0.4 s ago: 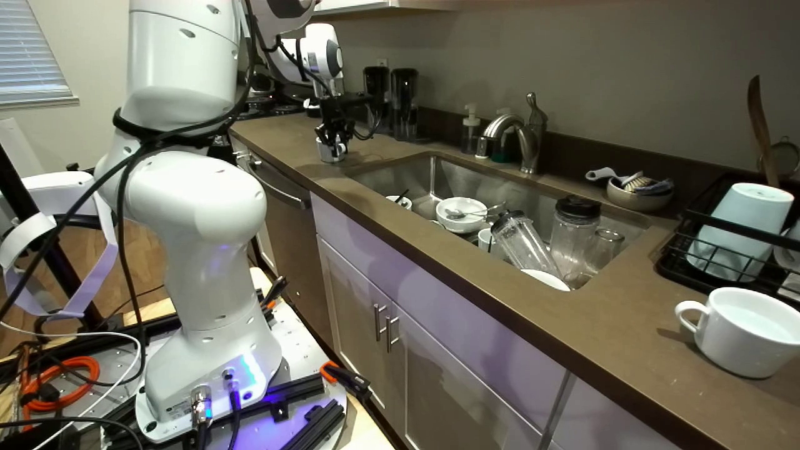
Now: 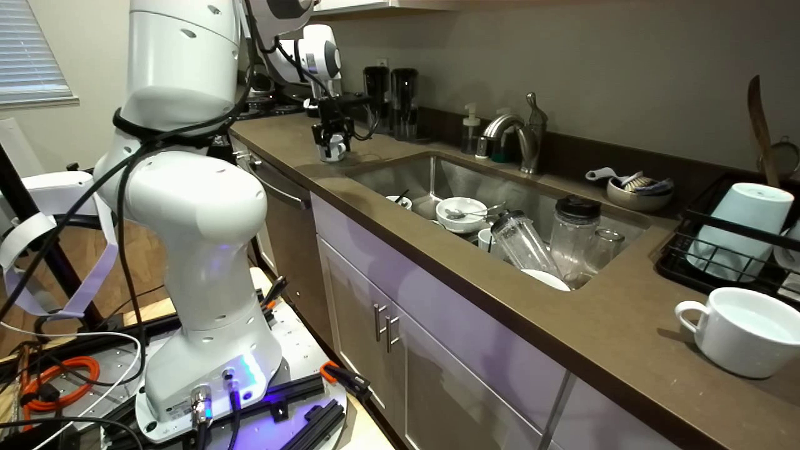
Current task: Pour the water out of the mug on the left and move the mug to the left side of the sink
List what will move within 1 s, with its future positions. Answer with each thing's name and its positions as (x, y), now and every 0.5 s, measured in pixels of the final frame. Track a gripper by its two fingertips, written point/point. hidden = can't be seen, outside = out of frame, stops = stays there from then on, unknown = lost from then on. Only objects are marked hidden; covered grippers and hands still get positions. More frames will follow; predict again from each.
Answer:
gripper: (348, 151)/(330, 156) (363, 143)/(342, 152) (379, 134)/(356, 143)

